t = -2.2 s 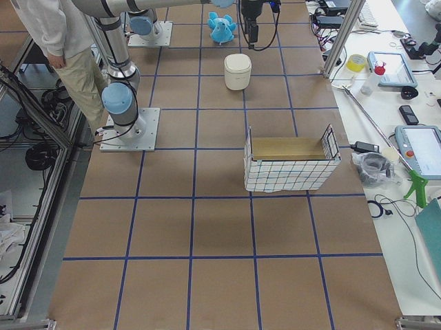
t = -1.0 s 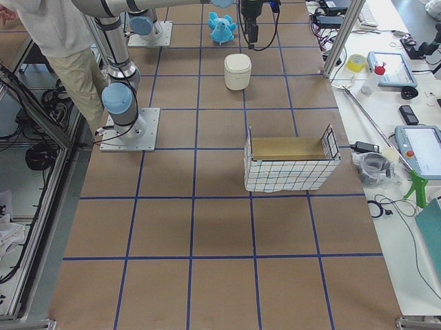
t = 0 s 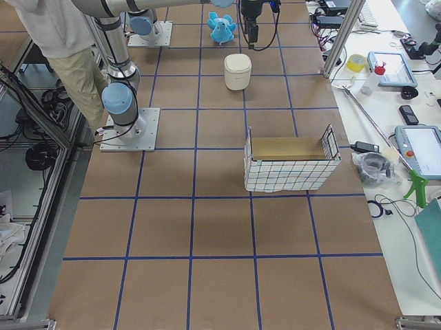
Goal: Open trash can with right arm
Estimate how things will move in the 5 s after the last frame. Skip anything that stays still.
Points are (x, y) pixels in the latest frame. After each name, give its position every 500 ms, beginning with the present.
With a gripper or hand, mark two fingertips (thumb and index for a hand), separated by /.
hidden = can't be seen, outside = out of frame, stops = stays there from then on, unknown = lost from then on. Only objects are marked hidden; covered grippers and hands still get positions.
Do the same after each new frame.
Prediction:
black robot gripper: (251, 49)/(251, 47) (242, 37)/(242, 35) (233, 32)/(233, 30) (227, 41)/(227, 39) (232, 50)/(232, 48) (236, 53)/(236, 51) (240, 53)/(240, 51) (243, 54)/(243, 51) (242, 59)/(242, 56) (242, 63)/(242, 61) (242, 65)/(242, 63)

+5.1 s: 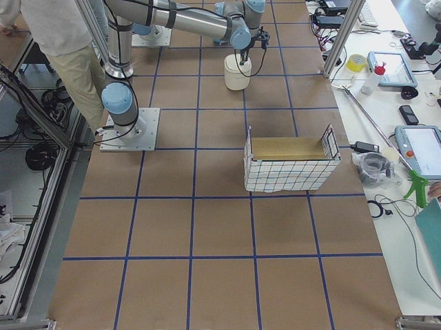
black robot gripper: (242, 65)/(242, 63) (241, 65)/(241, 63) (238, 65)/(238, 63) (236, 65)/(236, 63) (236, 62)/(236, 60) (238, 55)/(238, 53) (240, 48)/(240, 46) (252, 48)/(252, 46) (264, 48)/(264, 46) (268, 51)/(268, 49) (265, 56)/(265, 54)

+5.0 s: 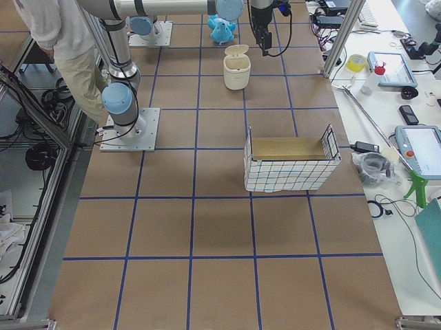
black robot gripper: (265, 56)/(265, 54) (262, 55)/(262, 53) (259, 53)/(259, 51) (257, 52)/(257, 50) (257, 51)/(257, 49) (254, 53)/(254, 51) stops
human hand on the left: outside outside (55, 111)/(50, 115) (45, 122)/(40, 127) (25, 143)/(21, 148) outside outside outside (61, 89)/(58, 95) (62, 90)/(59, 96) (65, 91)/(61, 98)

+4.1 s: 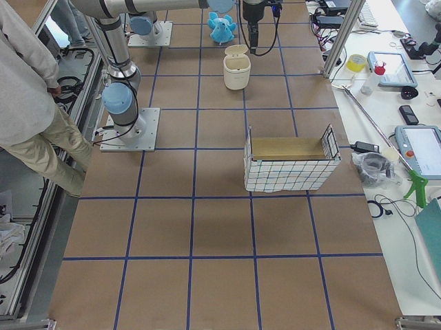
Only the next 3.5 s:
human hand on the left: (61, 89)/(58, 95) (63, 90)/(60, 97) (65, 91)/(61, 98) (67, 91)/(63, 97) (69, 88)/(65, 94) (58, 115)/(53, 122) (37, 163)/(33, 172) (25, 192)/(20, 202)

